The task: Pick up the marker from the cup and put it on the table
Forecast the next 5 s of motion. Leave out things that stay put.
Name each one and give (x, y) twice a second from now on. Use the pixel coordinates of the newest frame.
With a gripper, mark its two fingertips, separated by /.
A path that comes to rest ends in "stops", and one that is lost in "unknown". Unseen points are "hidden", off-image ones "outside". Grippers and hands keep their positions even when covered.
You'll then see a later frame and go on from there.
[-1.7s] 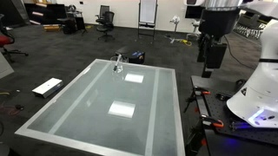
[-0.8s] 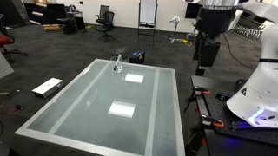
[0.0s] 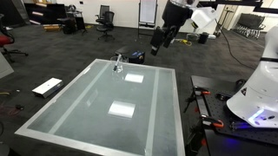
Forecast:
gripper: (164, 47)/(153, 54) (152, 40)/(139, 45) (146, 37)/(132, 40) (141, 40)/(128, 43) (137, 43)/(123, 44) (137, 47)/(123, 47) (136, 50)/(123, 49) (137, 49)/(124, 48) (136, 51)/(124, 47) (134, 54)/(123, 50) (132, 54)/(121, 50)

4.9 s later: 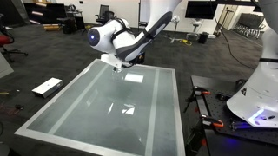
gripper: (132, 54)/(121, 50) (131, 54)/(120, 51) (131, 53)/(120, 50) (129, 54)/(118, 52) (126, 55)/(118, 53) (123, 53)/(120, 53) (121, 52)/(119, 52) (120, 48)/(117, 48) (119, 40)/(117, 40) (118, 31)/(115, 31) (112, 33)/(109, 33)

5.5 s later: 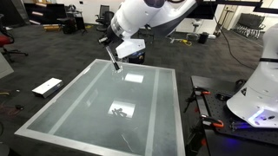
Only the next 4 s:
black and white marker: (112, 58) (115, 67) (109, 84) (110, 104) (110, 112) (117, 111) (122, 102) (126, 93) (130, 85)
gripper: (105, 45)/(103, 46) (106, 56)/(103, 57) (98, 72)/(95, 74) (97, 103)/(95, 105) (96, 101)/(93, 104) (95, 93)/(83, 100) (92, 83)/(74, 92) (93, 75)/(73, 83) (97, 72)/(79, 80)

